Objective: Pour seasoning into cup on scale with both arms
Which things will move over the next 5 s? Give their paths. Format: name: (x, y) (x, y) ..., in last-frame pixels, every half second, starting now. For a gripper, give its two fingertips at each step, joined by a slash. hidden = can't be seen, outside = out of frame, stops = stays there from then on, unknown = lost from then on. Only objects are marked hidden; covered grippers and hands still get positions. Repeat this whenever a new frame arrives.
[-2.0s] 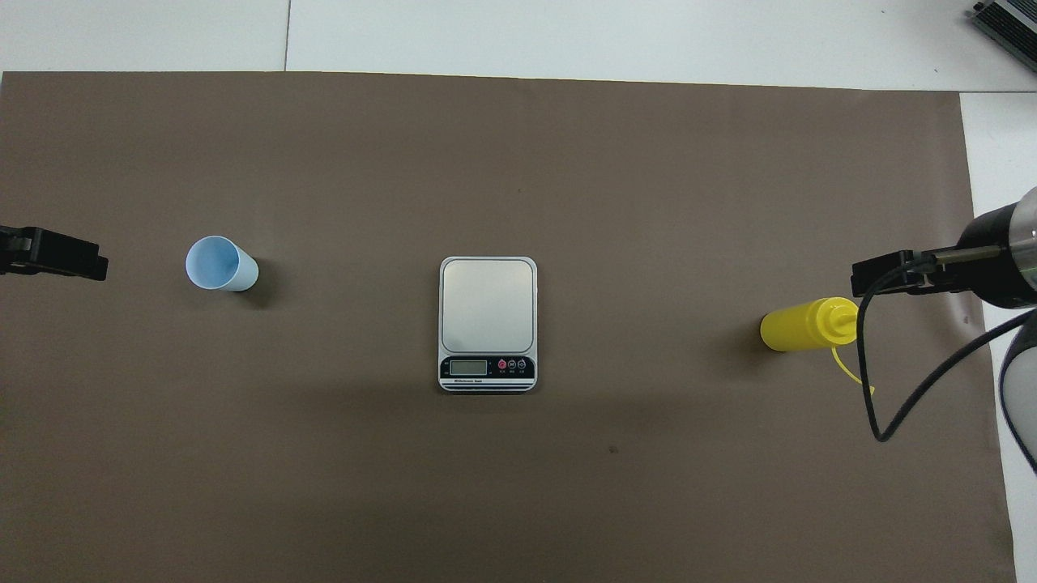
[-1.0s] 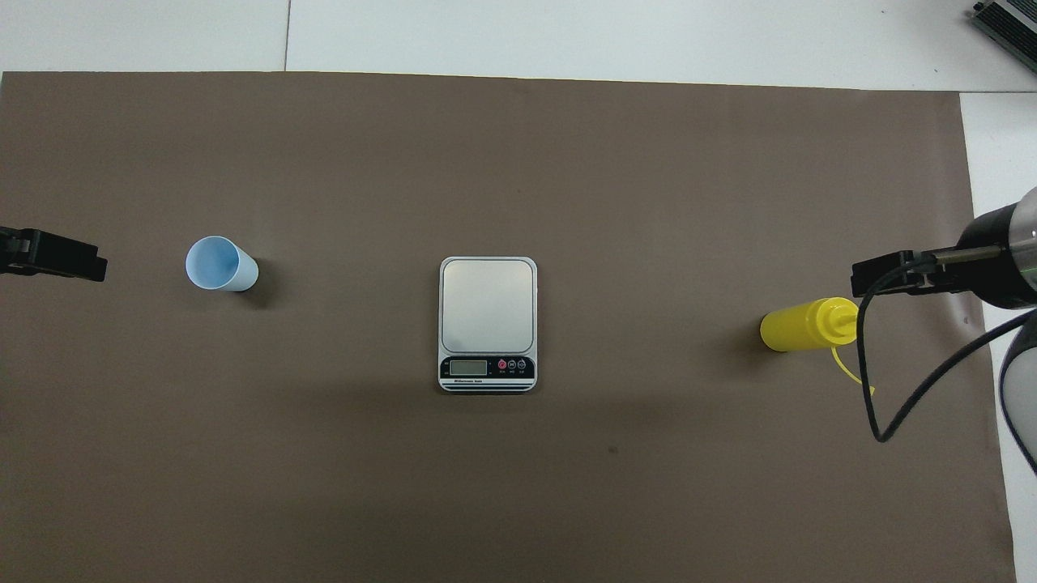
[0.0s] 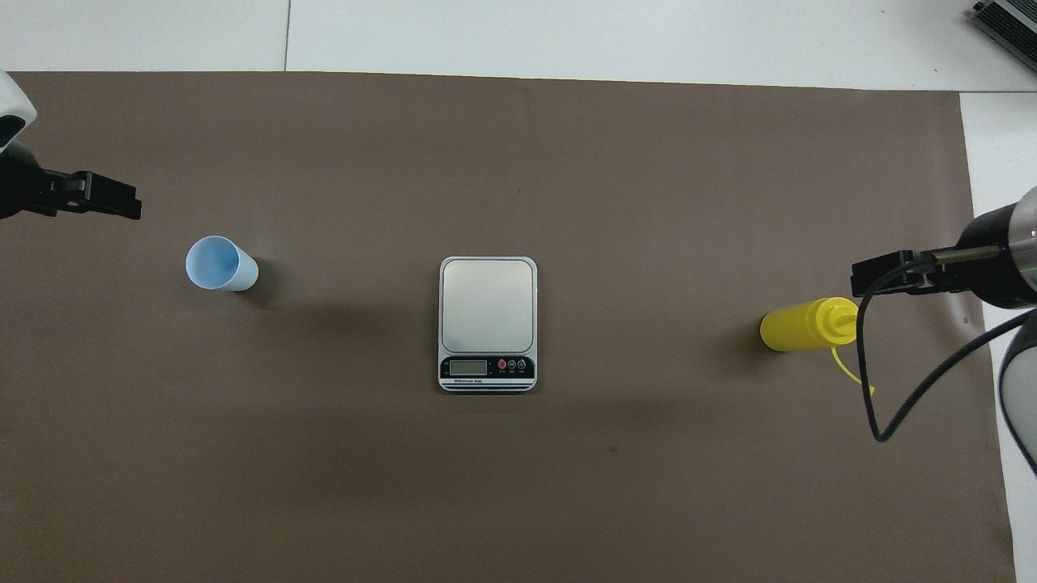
light blue cup: (222, 264) (222, 264) (222, 264) (222, 264) (222, 264) (219, 261) (232, 249) (310, 253) (426, 279) (467, 285) (481, 296)
robot's left gripper: (142, 205)/(65, 203) (171, 224)/(106, 226) (196, 243)/(134, 251) (222, 257)/(165, 268) (229, 264)/(181, 274) (216, 263)/(214, 264) (195, 241)/(194, 241) (299, 252)/(297, 252) (416, 278)/(414, 278) (450, 282)/(448, 282) (461, 288)/(459, 288)

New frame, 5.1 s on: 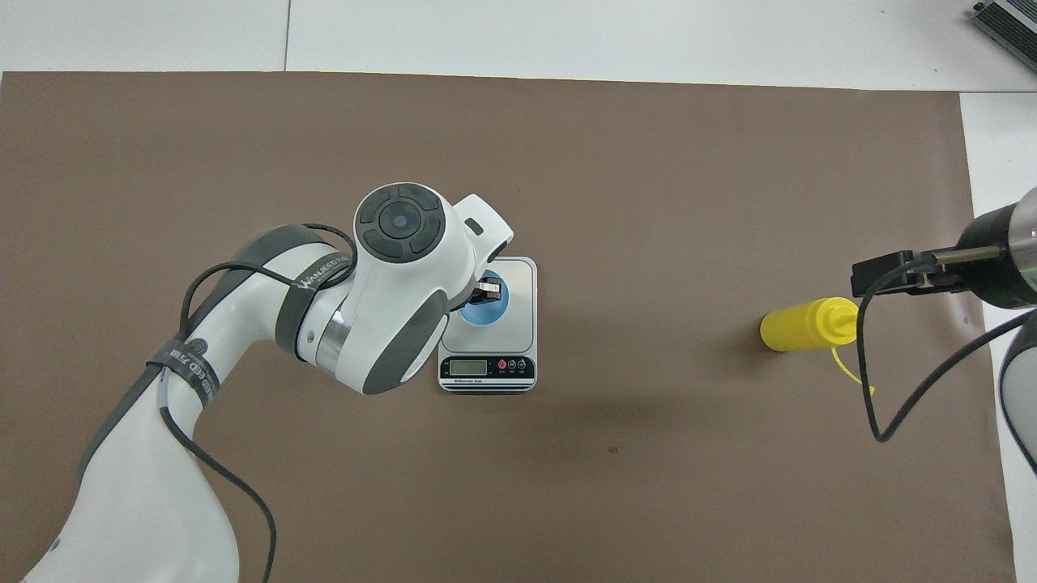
robot's left gripper: (464, 293)/(462, 293) (465, 295)/(463, 295) (466, 286)/(464, 286) (466, 286)/(464, 286) (478, 283)/(452, 283) (411, 233)/(344, 234) (287, 229)/(211, 227) (216, 267)/(131, 259) (197, 276)/(111, 263) (160, 272)/(74, 268) (143, 274)/(57, 271)
robot's right gripper: (950, 281)/(858, 285) (950, 281)/(858, 285) (950, 281)/(858, 285) (950, 281)/(858, 285) (950, 281)/(858, 285) (950, 281)/(858, 285) (950, 281)/(858, 285) (954, 281)/(862, 284) (959, 279)/(868, 284) (973, 286)/(901, 313) (953, 287)/(904, 331)

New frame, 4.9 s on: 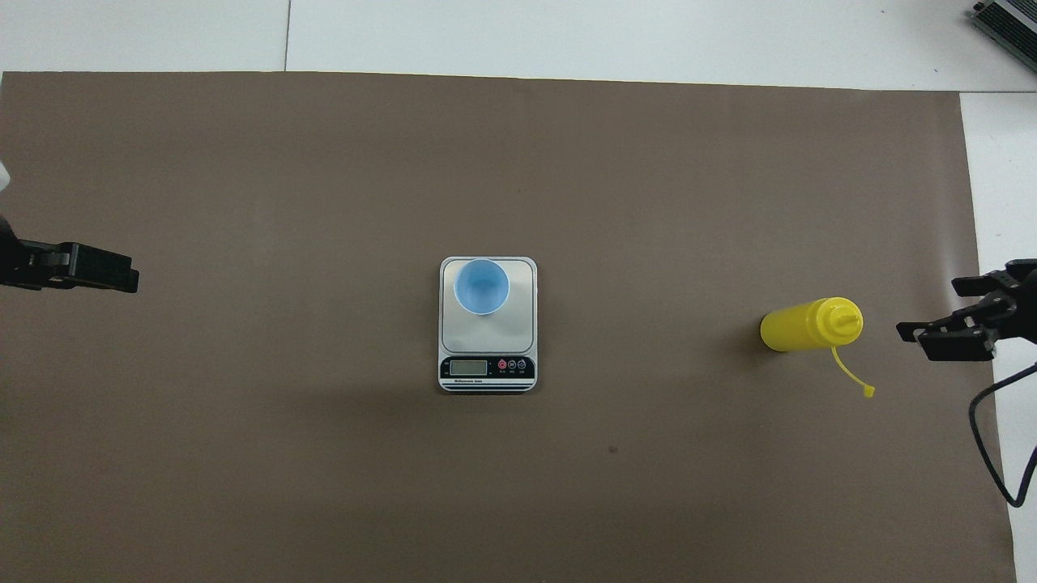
yellow squeeze bottle: (810, 325) (810, 325) (810, 325) (810, 325) (805, 325) (795, 324) (785, 320) (766, 280) (702, 228) (653, 204) (612, 205)
robot's right gripper: (960, 287)/(905, 328) (931, 296)/(894, 345) (891, 300)/(863, 351) (851, 300)/(826, 348) (828, 304)/(803, 351) (809, 304)/(784, 351) (788, 300)/(771, 331) (767, 260)/(752, 289) (705, 207)/(684, 236) (660, 186)/(636, 217) (631, 178)/(612, 215)

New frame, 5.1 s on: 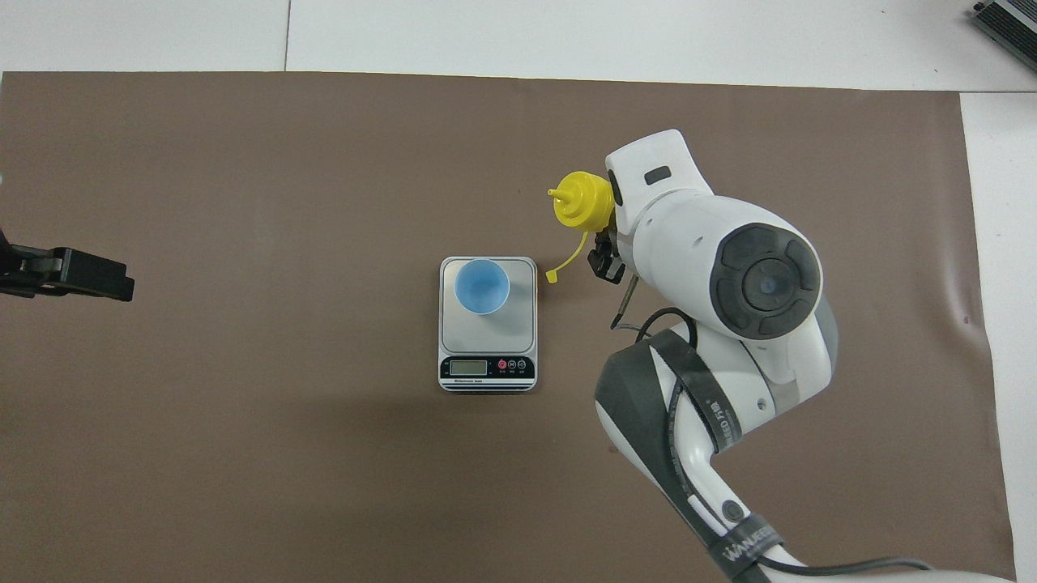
yellow squeeze bottle: (606, 206) (611, 199) (581, 211) (573, 223) (571, 227) (582, 229) (582, 230) (583, 231) (586, 232) (618, 236) (643, 248)
robot's right gripper: (623, 183)/(605, 221) (604, 174)/(597, 213) (570, 193)/(577, 228) (555, 206)/(573, 237) (556, 207)/(575, 237) (565, 208)/(582, 238) (565, 209)/(582, 239) (566, 209)/(582, 239) (572, 209)/(585, 241) (606, 212)/(607, 250) (632, 218)/(620, 258)

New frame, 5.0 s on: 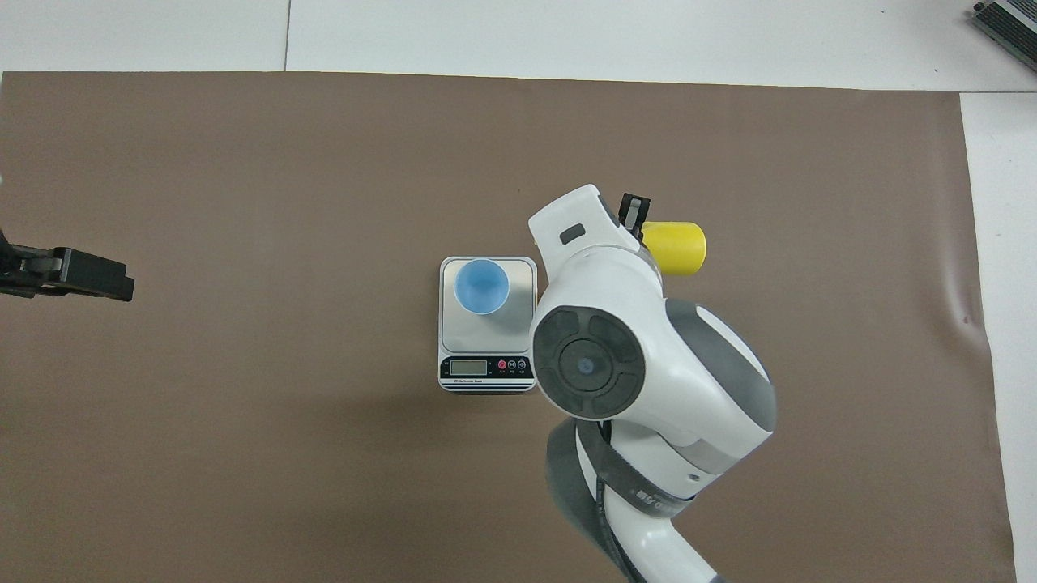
yellow squeeze bottle: (643, 248) (661, 246) (724, 250) (772, 266) (813, 281) (816, 288) (814, 295) stops
robot's right gripper: (633, 218)/(620, 258) (681, 226)/(661, 266) (733, 234)/(716, 272) (770, 247)/(752, 279) (817, 263)/(797, 291) (817, 270)/(797, 296) (834, 265)/(800, 303) (834, 279)/(797, 319) (866, 299)/(835, 347) (954, 231)/(928, 295) (967, 191)/(923, 255)

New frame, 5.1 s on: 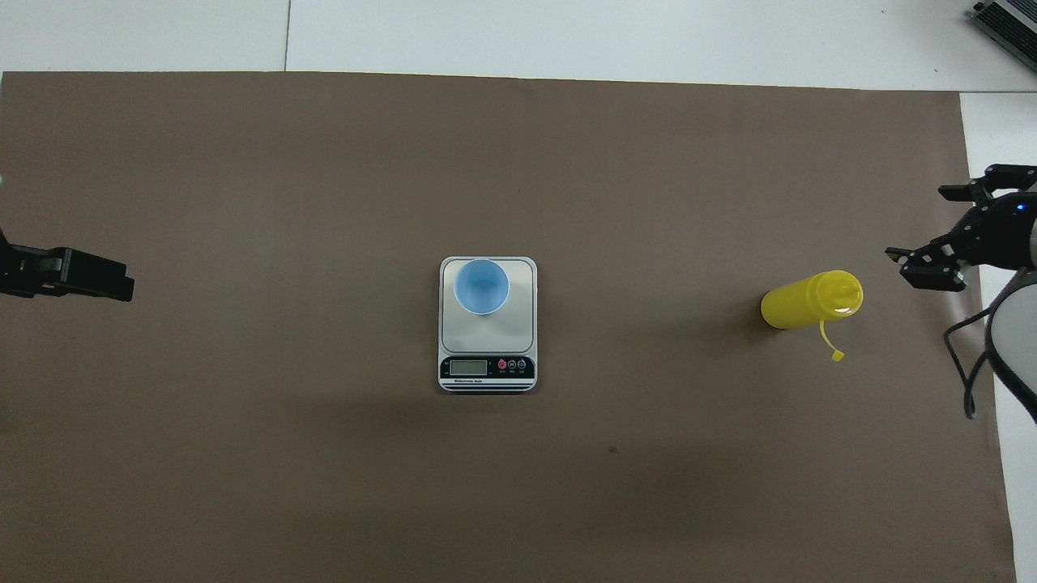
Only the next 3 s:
robot's right gripper: (951, 192)/(900, 250) (904, 215)/(837, 247) (874, 221)/(793, 240) (896, 232)/(806, 232) (961, 239)/(863, 233) (951, 262)/(856, 256) (936, 284)/(843, 278)

